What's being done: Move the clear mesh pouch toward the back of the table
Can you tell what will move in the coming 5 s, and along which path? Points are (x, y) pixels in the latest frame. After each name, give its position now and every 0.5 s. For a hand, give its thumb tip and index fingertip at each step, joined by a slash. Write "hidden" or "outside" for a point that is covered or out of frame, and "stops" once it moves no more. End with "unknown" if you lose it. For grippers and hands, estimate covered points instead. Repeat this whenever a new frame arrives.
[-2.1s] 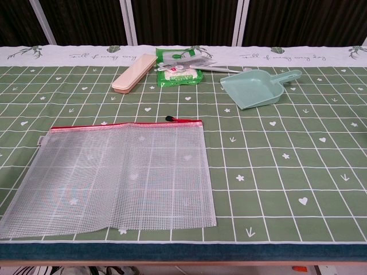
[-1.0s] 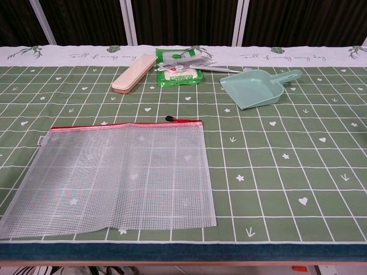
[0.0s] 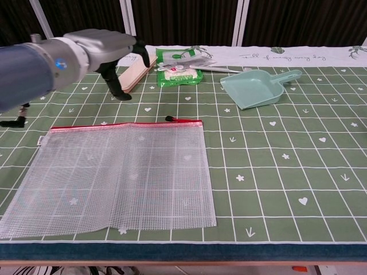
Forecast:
clear mesh pouch with red zipper: (118, 179) (118, 179) (118, 179) (118, 179) (117, 179) (117, 180) (117, 180) (117, 180) (117, 179) (129, 168) (167, 139)
left robot hand: (130, 98)/(148, 66) (165, 107)/(183, 76) (169, 119)/(189, 92) (169, 121)/(190, 97) (178, 122)/(196, 103) (182, 125)/(195, 111) (182, 124)/(191, 115) (178, 124)/(185, 118) (180, 119)/(186, 113) (191, 90)/(198, 84) (220, 37)/(228, 30)

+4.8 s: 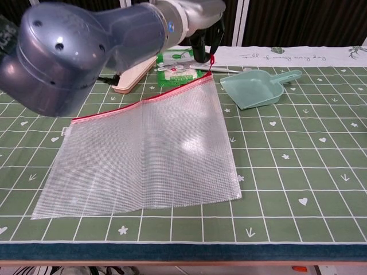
clear mesh pouch with red zipper: (145, 154) (192, 123) (207, 117) (211, 114) (211, 113) (211, 113) (210, 110) (220, 100) (232, 87) (243, 66) (233, 53)
left robot hand: (204, 61)/(212, 55) (238, 11)/(247, 5) (251, 2)/(261, 1) (257, 0)/(266, 0) (256, 0)/(265, 0) (255, 0)/(264, 0) (248, 0)/(257, 0) (233, 2)/(242, 0) (202, 14)/(211, 7) (173, 13)/(181, 7) (119, 11)/(126, 5)
right robot hand: outside outside (277, 38)/(302, 56) (255, 36)/(284, 58) (254, 29)/(280, 55) (260, 26)/(281, 56) (261, 25)/(280, 57) (264, 11)/(283, 45) (273, 0)/(290, 22) (306, 0)/(318, 0) (328, 0)/(335, 1)

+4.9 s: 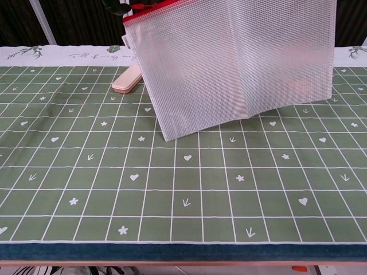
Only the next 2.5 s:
clear mesh pouch with red zipper: (233, 53) (233, 52) (231, 79) (229, 99) stops
left robot hand: (123, 11)/(130, 5) (102, 12)/(110, 6) (92, 25)/(104, 3) (56, 51)/(70, 0) outside outside
right robot hand: (327, 0)/(334, 0) (331, 0)/(339, 5) (323, 2)/(344, 13) outside outside outside

